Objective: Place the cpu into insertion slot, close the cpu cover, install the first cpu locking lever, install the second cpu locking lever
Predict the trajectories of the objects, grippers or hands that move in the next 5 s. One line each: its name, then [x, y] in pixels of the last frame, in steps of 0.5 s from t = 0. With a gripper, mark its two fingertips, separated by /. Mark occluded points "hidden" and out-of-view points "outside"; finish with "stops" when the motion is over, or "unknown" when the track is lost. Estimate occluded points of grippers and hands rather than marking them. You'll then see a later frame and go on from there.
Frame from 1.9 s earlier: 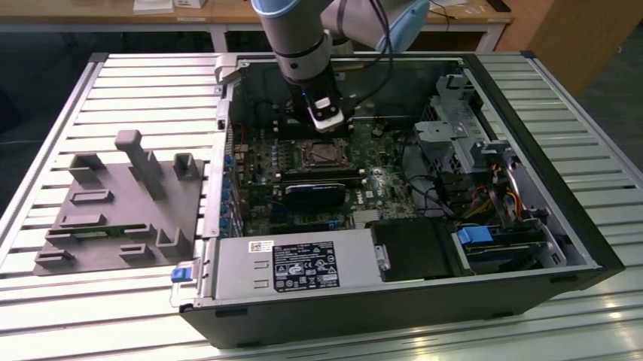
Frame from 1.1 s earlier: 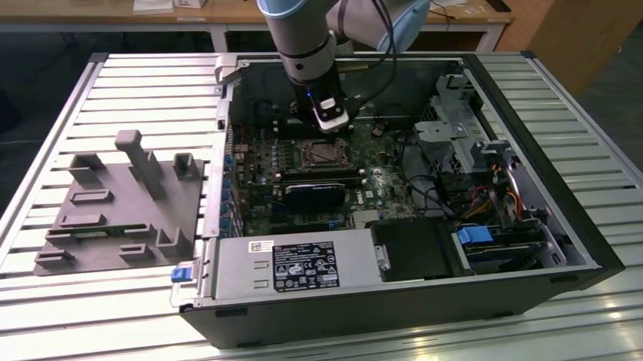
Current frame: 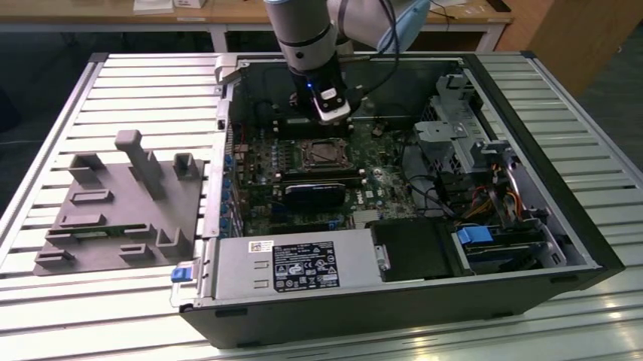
gripper: [333, 135]/[333, 135] [333, 133]/[333, 133] [331, 134]/[331, 134] [325, 136]/[325, 136] [321, 137]/[321, 137] [321, 138]/[321, 138] [322, 142]/[322, 142] [323, 146]/[323, 146] [323, 151]/[323, 151] stops

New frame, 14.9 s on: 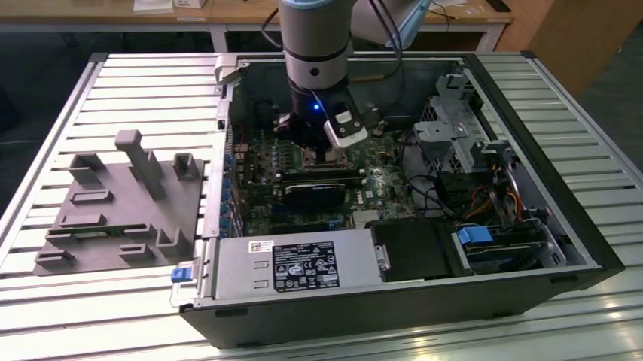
gripper: [321, 163]/[321, 163] [319, 164]/[319, 164] [319, 166]/[319, 166] [317, 165]/[317, 165] [316, 167]/[316, 167] [315, 170]/[315, 170] [315, 171]/[314, 171] [313, 169]/[313, 169] [311, 170]/[311, 170] stops

